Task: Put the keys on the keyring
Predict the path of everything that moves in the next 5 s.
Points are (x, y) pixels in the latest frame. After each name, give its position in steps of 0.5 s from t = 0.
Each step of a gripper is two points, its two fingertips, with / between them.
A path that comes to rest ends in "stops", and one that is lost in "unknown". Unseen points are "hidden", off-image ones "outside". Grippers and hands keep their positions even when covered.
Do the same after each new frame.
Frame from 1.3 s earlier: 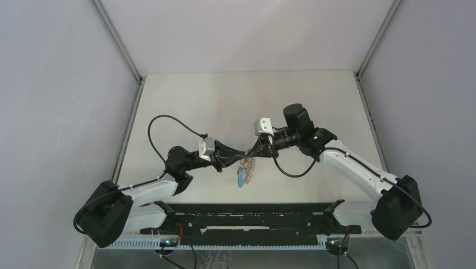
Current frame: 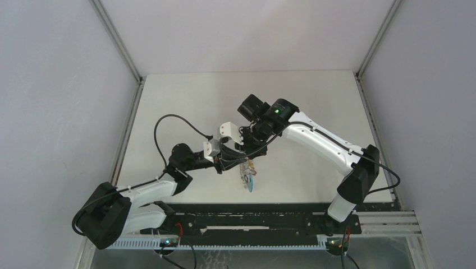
large metal keyring with blue grip: (248, 174) (250, 170) (249, 169) (247, 164) (247, 165) (246, 167) (239, 164) (231, 161) (227, 158) (230, 157) (233, 156)
robot's left gripper: (246, 156)/(247, 159) (247, 157)/(247, 157) (246, 154)/(246, 154) (246, 151)/(246, 151) (246, 152)/(246, 152) (246, 155)/(246, 155) (244, 152)/(244, 152) (233, 146)/(233, 146) (224, 141)/(224, 141) (240, 133)/(240, 133) (242, 135)/(245, 137)
robot's right gripper: (250, 158)/(250, 158) (249, 157)/(249, 157) (255, 157)/(255, 152) (253, 152)/(252, 147) (249, 151)/(249, 150) (249, 154)/(249, 153) (252, 153)/(251, 149) (265, 149)/(277, 132) (287, 151)/(306, 137) (300, 150)/(322, 143) (303, 150)/(325, 145)

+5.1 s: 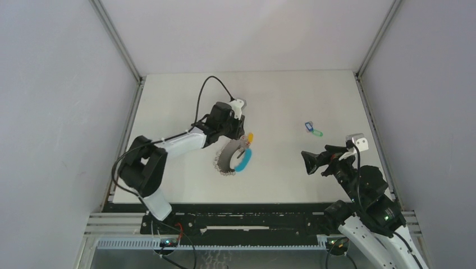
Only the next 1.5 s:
robot's left gripper: (239, 130)/(244, 132) (202, 133)/(221, 137) (168, 140)/(188, 142) (152, 146)/(175, 148)
robot's right gripper: (303, 151)/(325, 145) (315, 149)/(339, 146) (321, 150)/(346, 148) (319, 151)/(344, 149)

